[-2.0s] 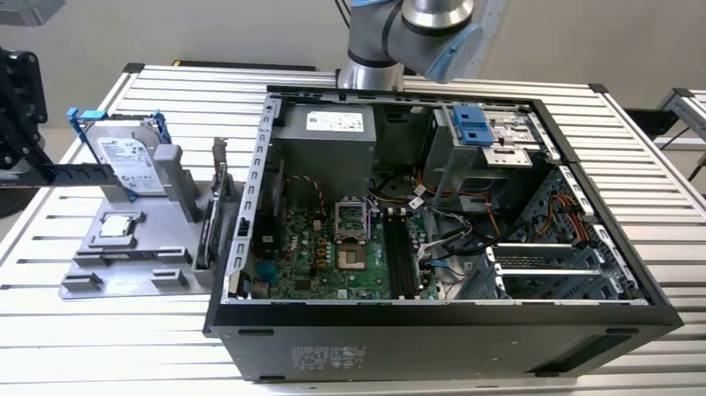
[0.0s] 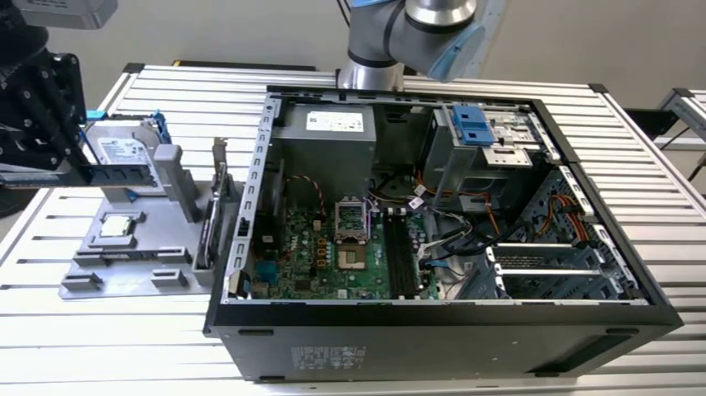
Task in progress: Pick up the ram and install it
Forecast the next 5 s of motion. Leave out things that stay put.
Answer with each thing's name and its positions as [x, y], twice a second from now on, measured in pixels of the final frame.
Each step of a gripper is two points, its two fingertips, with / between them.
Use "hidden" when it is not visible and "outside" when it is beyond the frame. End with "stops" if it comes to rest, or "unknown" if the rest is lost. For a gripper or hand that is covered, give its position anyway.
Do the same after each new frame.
RAM stick: [75, 175] [85, 175] [95, 175] [105, 176] [116, 176] [127, 176] [138, 176] [149, 176] [162, 176] [173, 176] [185, 176]
gripper: [79, 180]/[79, 180] [91, 180]/[91, 180] [100, 180]/[100, 180] [111, 180]/[111, 180] [122, 180]/[122, 180] [132, 180]/[132, 180] [143, 180]/[143, 180] [155, 180]/[155, 180] [167, 180]/[167, 180] [179, 180]/[179, 180] [192, 180]/[192, 180]

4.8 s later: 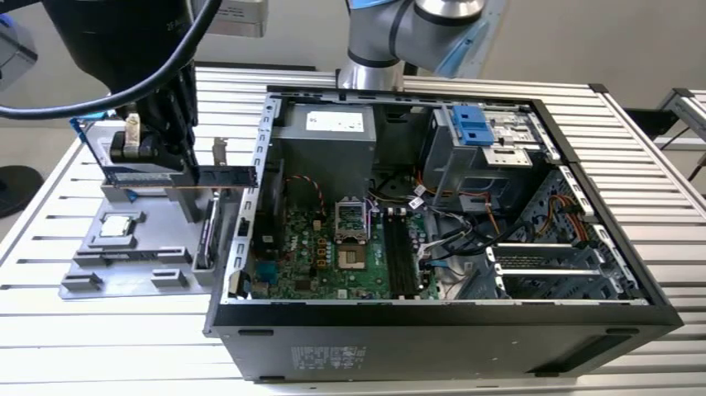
RAM stick: [180, 176] [192, 176] [205, 176] [216, 176] [227, 176] [240, 176] [254, 176] [267, 176] [279, 176] [291, 176] [303, 176]
gripper: [187, 180]/[187, 180] [199, 180]/[199, 180] [211, 180]/[211, 180] [223, 180]/[223, 180] [235, 180]/[235, 180] [247, 181]/[247, 181] [260, 181]/[260, 181] [271, 181]/[271, 181] [283, 181]/[283, 181] [294, 181]/[294, 181] [306, 181]/[306, 181]

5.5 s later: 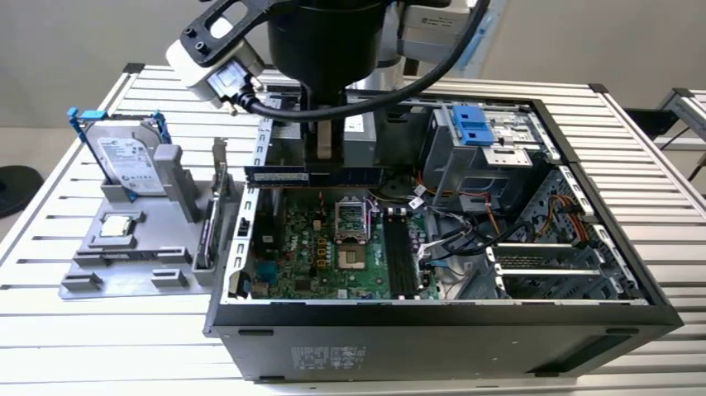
RAM stick: [314, 176] [325, 176] [337, 176] [350, 176] [361, 176] [371, 176] [378, 176] [383, 176] stops
gripper: [318, 181]/[318, 181] [330, 181]/[330, 181] [341, 181]/[341, 181] [352, 181]/[352, 181] [364, 181]/[364, 181] [373, 181]/[373, 181] [381, 181]/[381, 181] stops

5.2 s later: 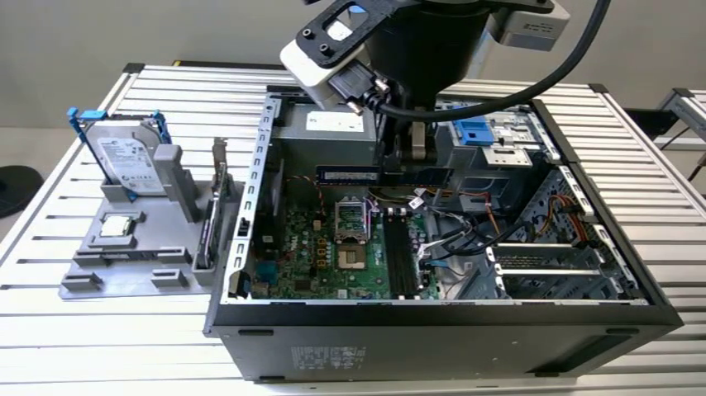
RAM stick: [384, 176] [384, 174] [388, 172] [394, 171] [397, 171] [401, 171] [405, 171] stops
gripper: [386, 180]/[386, 180] [386, 179]/[386, 179] [388, 176]/[388, 176] [396, 175]/[396, 175] [402, 175]/[402, 175] [405, 175]/[405, 175] stops

